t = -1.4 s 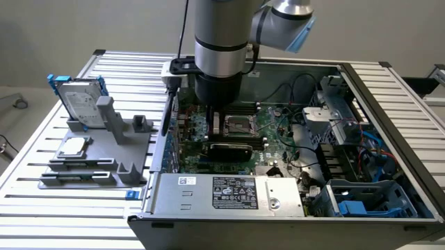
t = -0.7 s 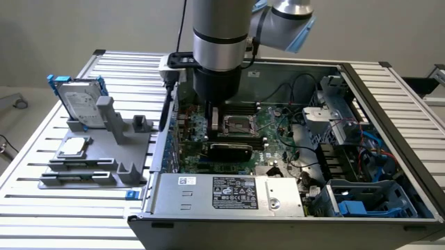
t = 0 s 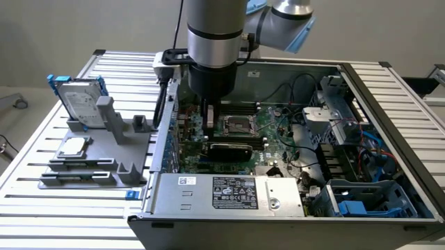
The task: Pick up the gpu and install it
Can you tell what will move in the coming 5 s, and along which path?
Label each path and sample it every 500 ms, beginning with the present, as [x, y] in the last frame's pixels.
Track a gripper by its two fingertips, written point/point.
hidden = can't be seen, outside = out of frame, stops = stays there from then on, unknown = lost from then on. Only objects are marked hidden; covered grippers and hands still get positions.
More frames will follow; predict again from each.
gripper: [208, 133]/[208, 133] [203, 133]/[203, 133] [197, 134]/[197, 134] [192, 134]/[192, 135] [186, 134]/[186, 134] [185, 134]/[185, 134] [184, 134]/[184, 134] [183, 134]/[183, 134] stops

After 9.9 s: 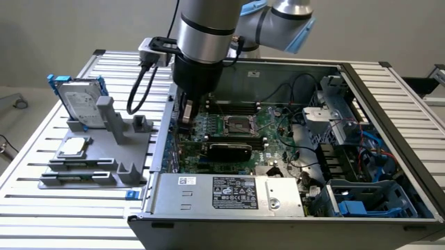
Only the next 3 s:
gripper: [184, 132]/[184, 132] [188, 131]/[188, 131] [192, 131]/[191, 131] [198, 131]/[198, 132] [206, 132]/[206, 132] stops

